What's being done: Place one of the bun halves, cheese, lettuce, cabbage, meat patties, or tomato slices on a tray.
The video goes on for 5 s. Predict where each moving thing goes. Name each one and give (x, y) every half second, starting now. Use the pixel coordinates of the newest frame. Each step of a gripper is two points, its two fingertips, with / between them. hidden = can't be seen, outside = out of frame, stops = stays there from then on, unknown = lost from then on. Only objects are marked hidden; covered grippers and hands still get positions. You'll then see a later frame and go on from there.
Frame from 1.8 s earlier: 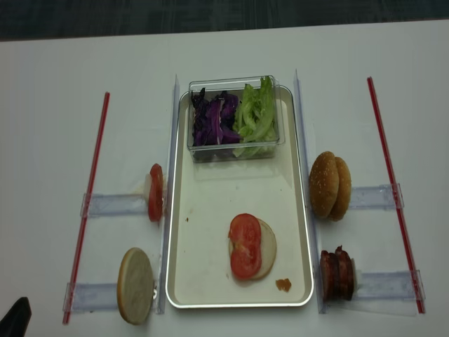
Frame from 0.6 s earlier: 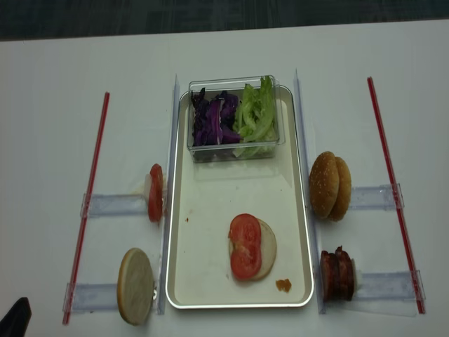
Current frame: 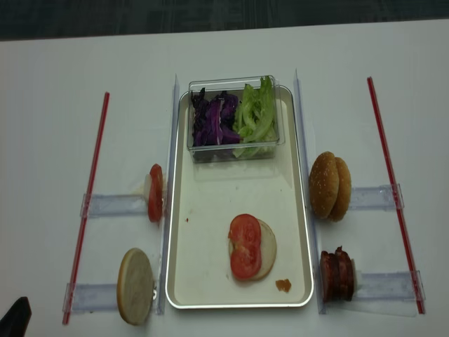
right gripper: outside outside outside outside outside (422, 301)/(442, 305) (414, 282)/(435, 285) (407, 259)/(429, 259) (392, 253)/(412, 251) (366, 258)/(386, 256) (346, 261)/(364, 260)

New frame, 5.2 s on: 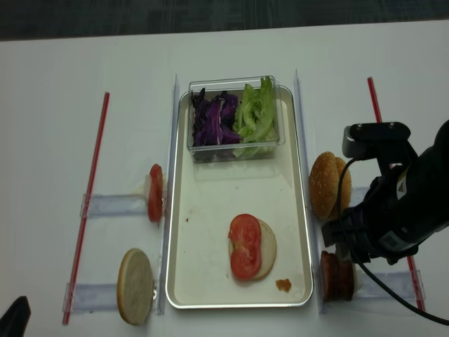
right gripper: (340, 261)/(357, 261) (326, 271)/(343, 271) (322, 270)/(338, 270) (322, 270)/(338, 270) (324, 270)/(340, 270) (325, 270)/(341, 270) (327, 272)/(341, 272) (328, 274)/(339, 274) (330, 273)/(337, 273) (329, 269)/(337, 269) (329, 264)/(337, 265)

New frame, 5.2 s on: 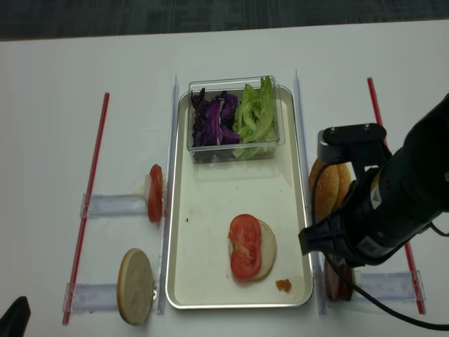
round pink meat slice: (333, 275) (336, 270) (319, 264) (300, 262) (283, 247) (262, 237) (245, 240) (243, 238) (243, 235) (240, 243) (242, 244)
right gripper: (329, 263)/(337, 263) (332, 253)/(340, 255) (318, 249)/(326, 251) (299, 248)/(306, 252) (283, 232)/(288, 238) (261, 222)/(265, 229) (245, 225)/(249, 233) (243, 224)/(247, 231) (243, 221)/(246, 228) (242, 228)/(246, 235) (242, 231)/(253, 236)

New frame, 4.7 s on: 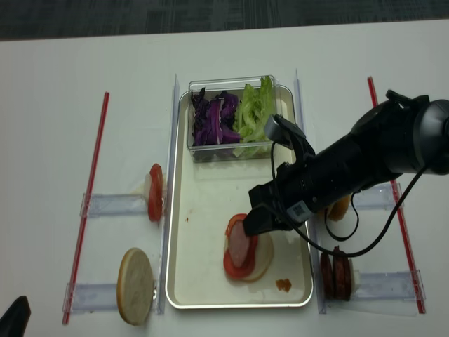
right gripper: (243, 228)/(247, 235) (241, 233)/(257, 237) (242, 231)/(265, 235) (244, 227)/(266, 231) (245, 223)/(267, 227) (257, 239)/(281, 240) (279, 251)/(305, 247) (300, 241)/(328, 235) (320, 224)/(351, 218) (345, 211)/(377, 205) (372, 200)/(404, 195)

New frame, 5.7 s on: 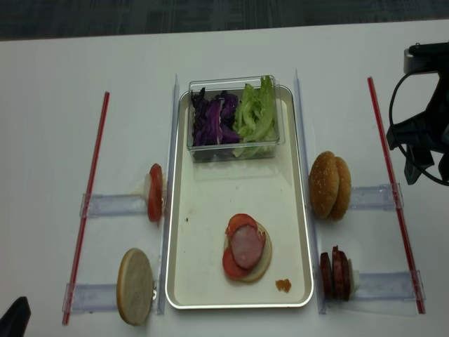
right gripper: (410, 184)/(444, 180) (410, 179)/(445, 176) (423, 160)/(448, 158) outside outside outside outside outside outside outside outside

